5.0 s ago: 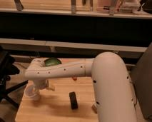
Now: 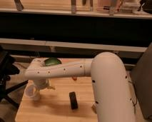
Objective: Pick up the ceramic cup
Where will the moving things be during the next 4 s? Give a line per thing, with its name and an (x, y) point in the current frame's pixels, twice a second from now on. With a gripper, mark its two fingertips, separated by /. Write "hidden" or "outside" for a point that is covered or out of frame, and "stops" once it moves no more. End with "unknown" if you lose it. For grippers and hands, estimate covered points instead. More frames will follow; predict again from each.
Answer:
white cup: (33, 93) (33, 93) (38, 94) (39, 92) (40, 91) (40, 89) (41, 88) (42, 87) (43, 87)
robot's right gripper: (54, 90)/(36, 96) (51, 91)/(39, 95) (45, 92)/(42, 93) (45, 90)/(44, 91) (46, 89)/(45, 89) (46, 87)/(45, 88) (47, 86)/(46, 87) (48, 86)/(47, 86) (49, 85)/(48, 86)

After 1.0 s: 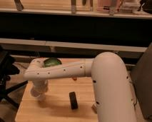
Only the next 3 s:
white cup: (38, 94) (39, 92) (40, 91) (40, 89) (41, 88) (42, 87) (43, 87)
robot's right gripper: (45, 92)/(42, 93) (45, 90)/(44, 91) (46, 89)/(45, 89) (46, 87)/(45, 88) (47, 86)/(46, 87) (48, 86)/(47, 86) (49, 85)/(48, 86)

